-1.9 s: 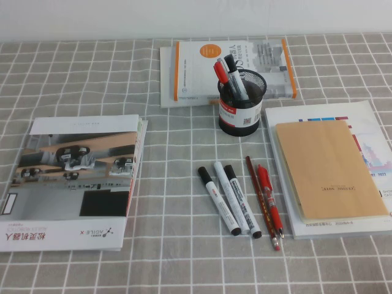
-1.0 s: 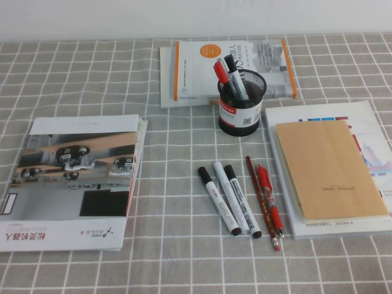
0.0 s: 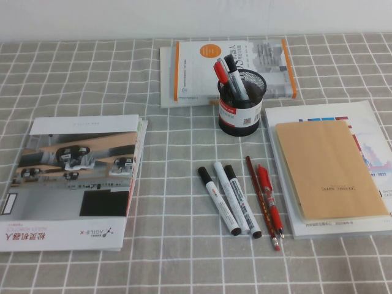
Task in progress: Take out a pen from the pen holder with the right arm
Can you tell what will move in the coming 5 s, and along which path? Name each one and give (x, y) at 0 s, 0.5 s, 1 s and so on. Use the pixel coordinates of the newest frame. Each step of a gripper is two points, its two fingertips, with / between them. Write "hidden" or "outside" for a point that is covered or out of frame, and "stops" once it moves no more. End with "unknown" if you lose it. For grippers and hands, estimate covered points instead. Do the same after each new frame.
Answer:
black robot gripper: outside outside outside outside (233, 167)/(239, 156) (207, 109)/(212, 99) (210, 89)/(220, 77) (208, 90)/(223, 77) (202, 93)/(223, 80) (204, 87)/(226, 74) (206, 84)/(228, 71)

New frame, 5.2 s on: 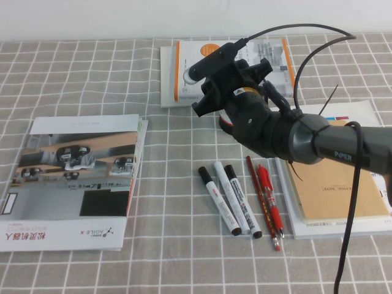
red and black marker pen: hidden hidden hidden hidden hidden (178, 60) (209, 163) (211, 199) (206, 200) (205, 203) (197, 206)
black robot gripper: (207, 83)/(228, 70) (216, 75)/(224, 70) (216, 75)/(224, 70) (214, 50)/(222, 46) (209, 22)/(217, 17) (158, 29)/(165, 20) (190, 131)/(200, 127) (193, 171)/(203, 167) (188, 176)/(199, 172) (188, 177)/(201, 172) (200, 171)/(216, 162)

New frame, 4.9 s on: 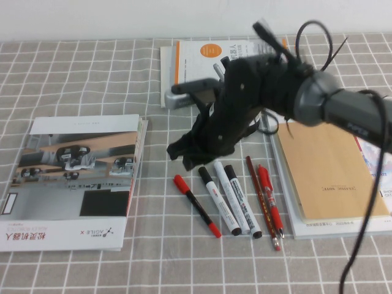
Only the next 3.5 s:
black robot gripper: (187, 169)/(207, 161) (249, 180)/(253, 164) (338, 230)/(338, 216) outside outside outside outside outside

